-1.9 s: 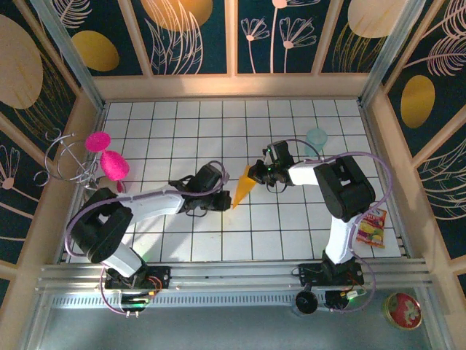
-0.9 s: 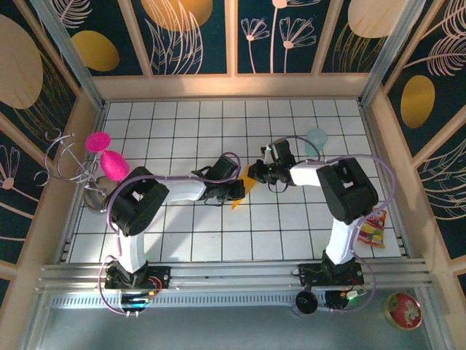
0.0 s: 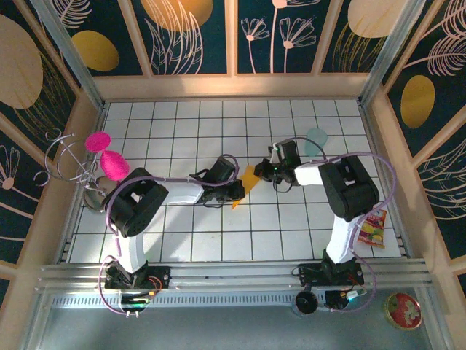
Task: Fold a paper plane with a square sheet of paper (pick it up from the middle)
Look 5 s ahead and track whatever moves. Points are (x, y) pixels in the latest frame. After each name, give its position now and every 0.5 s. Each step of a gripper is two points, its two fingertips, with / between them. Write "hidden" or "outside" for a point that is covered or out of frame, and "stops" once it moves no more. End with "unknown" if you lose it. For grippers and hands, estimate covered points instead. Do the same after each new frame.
orange paper plane: (248, 183) (248, 182) (248, 182) (248, 182) (248, 182) (248, 183) (232, 171) (232, 184) (237, 185) stops
robot's left gripper: (242, 195)/(242, 195) (242, 196)/(242, 196) (238, 179)/(244, 178) (205, 181)/(223, 175) (199, 182)/(219, 177) (199, 183)/(219, 177) (191, 180)/(210, 172) (197, 181)/(211, 174) (218, 185)/(226, 180) (226, 182)/(227, 182) (219, 181)/(219, 181)
robot's right gripper: (255, 172)/(255, 172) (265, 164)/(266, 164) (266, 154)/(272, 157) (240, 170)/(256, 173) (251, 175)/(263, 178) (255, 178)/(257, 179) (240, 161)/(240, 161) (238, 173)/(238, 173) (244, 176)/(244, 176) (245, 175)/(245, 175) (254, 172)/(254, 172)

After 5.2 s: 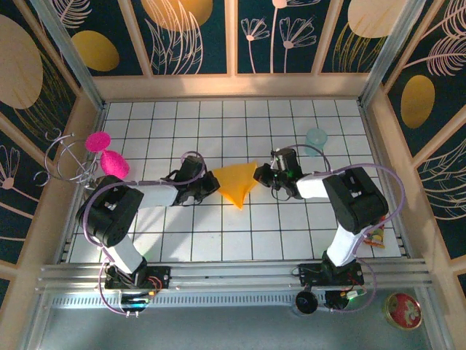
orange paper plane: (235, 182) (235, 185) (236, 185) (236, 185) (235, 186) (234, 186) (234, 186) (234, 186) (236, 182) (250, 166) (261, 153)
robot's left gripper: (217, 185)/(217, 185) (220, 185)/(220, 185) (221, 185)/(221, 185) (221, 184)/(221, 184) (221, 184)/(222, 184) (221, 185)/(221, 185) (221, 185)/(221, 185) (221, 185)/(221, 185) (219, 186)/(222, 184) (199, 175)/(212, 167) (188, 174)/(206, 164)
robot's right gripper: (254, 174)/(254, 174) (253, 163)/(263, 167) (232, 176)/(246, 178) (229, 186)/(243, 189) (224, 192)/(239, 193) (221, 194)/(236, 194) (230, 191)/(237, 191) (230, 192)/(237, 192) (232, 192)/(234, 192) (251, 167)/(252, 167) (263, 158)/(263, 158)

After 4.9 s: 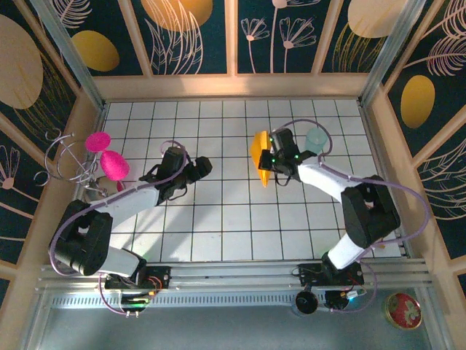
orange paper plane: (263, 155) (256, 146) (252, 140) stops
robot's left gripper: (189, 175)/(207, 165) (189, 175)/(207, 166) (190, 178)/(208, 168) (190, 178)/(209, 168) (190, 178)/(209, 168) (183, 166)/(203, 157) (140, 157)/(166, 146) (114, 170)/(141, 159) (119, 166)/(145, 159) (123, 159)/(148, 154) (124, 160)/(149, 157)
robot's right gripper: (263, 160)/(263, 160) (253, 150)/(254, 150) (250, 145)/(256, 146) (248, 143)/(259, 143) (248, 143)/(259, 143) (250, 129)/(265, 129) (299, 123)/(325, 131) (332, 153)/(357, 165) (325, 156)/(350, 165) (319, 154)/(343, 160) (319, 154)/(343, 159)

